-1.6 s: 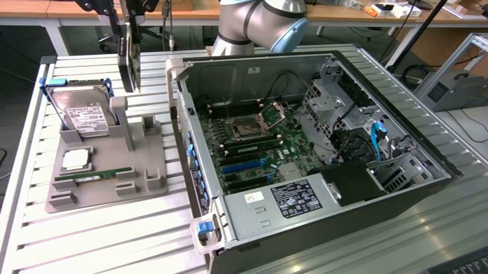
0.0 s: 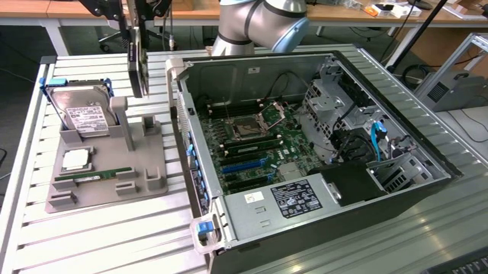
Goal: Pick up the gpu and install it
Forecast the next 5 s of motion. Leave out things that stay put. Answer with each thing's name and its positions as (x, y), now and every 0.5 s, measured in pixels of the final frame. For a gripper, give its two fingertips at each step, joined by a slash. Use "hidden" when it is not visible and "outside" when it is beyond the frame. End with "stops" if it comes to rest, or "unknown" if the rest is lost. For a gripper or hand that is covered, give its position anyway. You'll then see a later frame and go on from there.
graphics card: (136, 57) (143, 58) (149, 59) (152, 60) (155, 60) (159, 61) (163, 61) (167, 62) (169, 63) (171, 63) (174, 64)
gripper: (168, 44)/(156, 44) (173, 45)/(162, 45) (179, 46)/(168, 47) (182, 47)/(171, 47) (185, 47)/(173, 47) (187, 48)/(176, 48) (191, 48)/(180, 49) (194, 49)/(183, 50) (197, 50)/(186, 51) stops

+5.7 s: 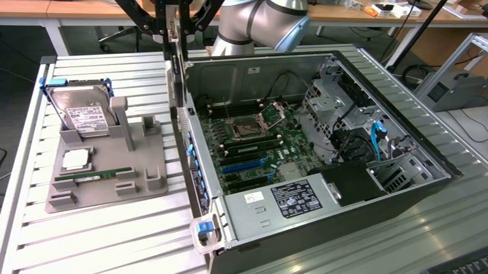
graphics card: (177, 65) (180, 67) (183, 69) (186, 70) (188, 71) (190, 71) (193, 70) (195, 70) (197, 70) (200, 71) (202, 72)
gripper: (203, 54)/(192, 55) (206, 55)/(195, 55) (209, 55)/(198, 56) (210, 56)/(200, 56) (212, 56)/(201, 57) (213, 57)/(203, 57) (215, 57)/(205, 58) (217, 58)/(206, 59) (219, 58)/(208, 59) (221, 59)/(210, 60) (224, 60)/(213, 60)

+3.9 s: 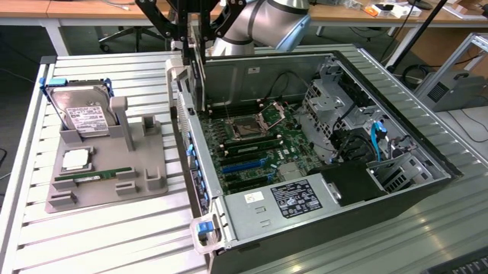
graphics card: (197, 70) (199, 71) (202, 72) (204, 73) (207, 74) (209, 74) (212, 75) (215, 75) (219, 75) (222, 75) (224, 76)
gripper: (218, 58)/(208, 59) (220, 59)/(210, 59) (223, 59)/(213, 60) (225, 60)/(215, 60) (228, 61)/(217, 61) (230, 61)/(220, 62) (232, 62)/(222, 62) (236, 62)/(226, 63) (239, 63)/(229, 63) (241, 63)/(231, 64) (243, 64)/(233, 64)

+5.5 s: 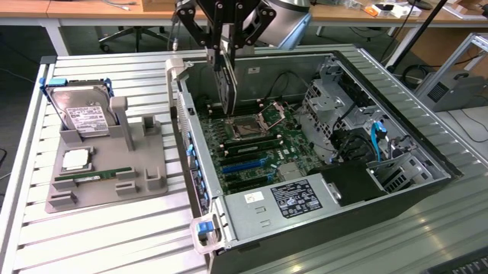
graphics card: (226, 76) (229, 77) (231, 77) (234, 78) (238, 79) (242, 80) (244, 84) (245, 87) (246, 88) (247, 90) (248, 92)
gripper: (245, 64)/(235, 65) (247, 65)/(237, 65) (248, 65)/(238, 65) (251, 65)/(241, 66) (254, 66)/(244, 66) (257, 67)/(248, 68) (260, 70)/(251, 71) (262, 73)/(252, 73) (263, 75)/(253, 75) (263, 76)/(254, 77) (264, 78)/(255, 79)

